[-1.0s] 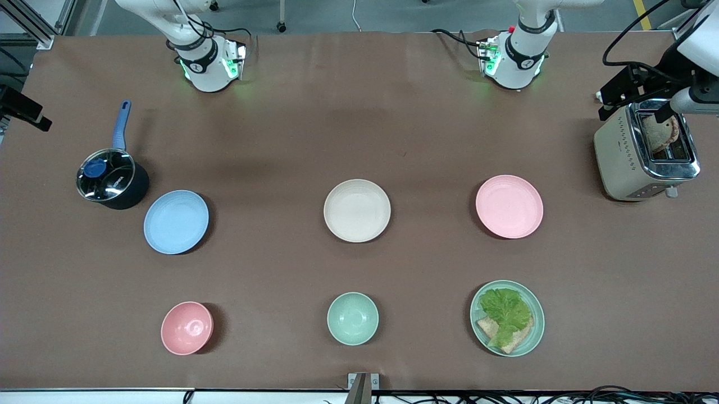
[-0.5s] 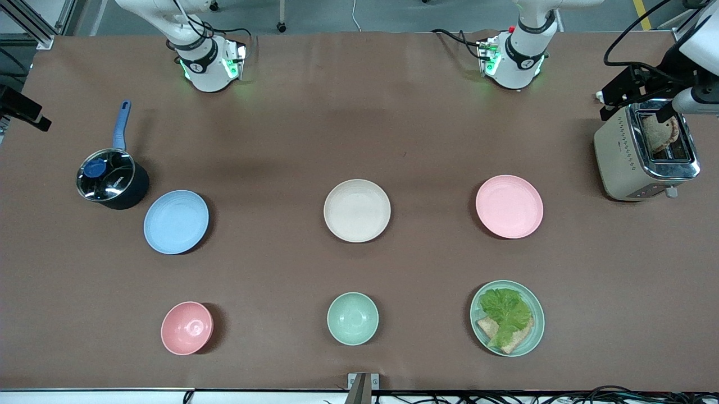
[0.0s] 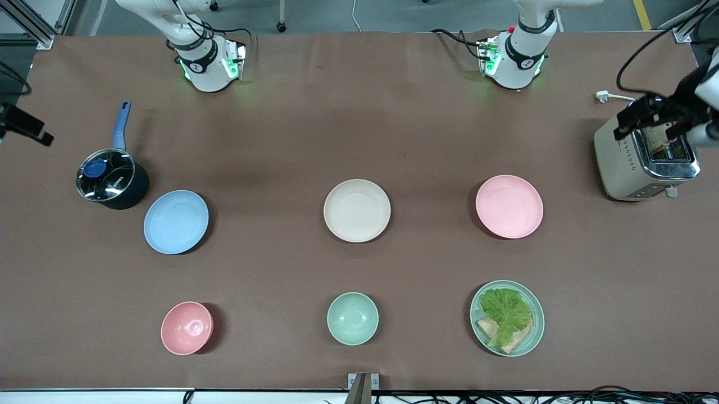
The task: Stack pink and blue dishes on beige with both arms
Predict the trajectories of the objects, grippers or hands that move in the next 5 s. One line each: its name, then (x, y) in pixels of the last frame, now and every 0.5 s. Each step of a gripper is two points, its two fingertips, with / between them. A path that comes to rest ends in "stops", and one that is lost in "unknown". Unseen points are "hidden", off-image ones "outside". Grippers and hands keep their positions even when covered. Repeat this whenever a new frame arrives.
pink plate: (509, 206) (509, 206) (509, 206) (509, 206) (506, 204) (464, 203) (409, 202) (359, 202) stops
blue plate: (176, 222) (176, 222) (176, 222) (176, 222) (176, 222) (168, 223) (156, 225) (151, 227) (199, 225) (247, 224) (305, 219)
robot's left gripper: (618, 136)/(665, 136) (574, 193)/(610, 196) (539, 213)/(568, 215) (532, 205)/(548, 207) (538, 206)/(540, 206) (490, 195)/(491, 196) (408, 186)/(409, 186) (389, 194)/(390, 194) (378, 199)/(393, 198) (426, 202)/(461, 202) (529, 172)/(572, 178)
robot's right gripper: (7, 135)/(50, 142) (69, 203)/(101, 207) (109, 230)/(132, 228) (129, 227)/(148, 224) (143, 223)/(154, 221) (146, 219)/(155, 217) (150, 219)/(152, 219) (114, 226)/(115, 226) (136, 224)/(137, 224) (202, 218)/(203, 218) (276, 206)/(277, 207)

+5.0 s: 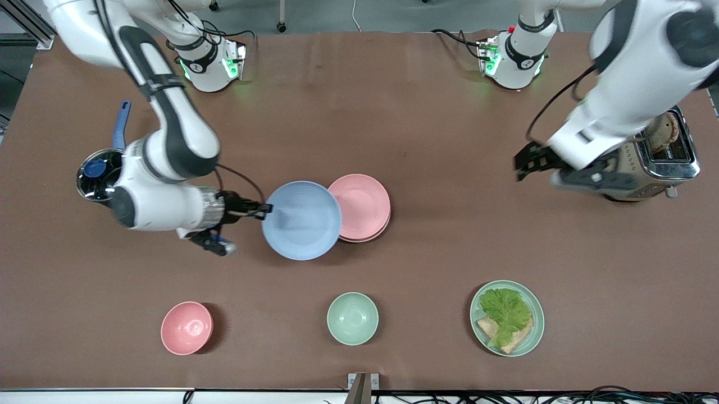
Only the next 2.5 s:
blue plate: (302, 220) (342, 203) (347, 203) (352, 205) stops
robot's left gripper: (520, 177)/(562, 181) (597, 125)/(645, 131) (631, 111)/(687, 115) stops
robot's right gripper: (270, 207)/(271, 208) (312, 192)/(313, 193) (318, 193)/(319, 193) (320, 192)/(325, 193) (275, 195)/(300, 200) (120, 184)/(152, 193)

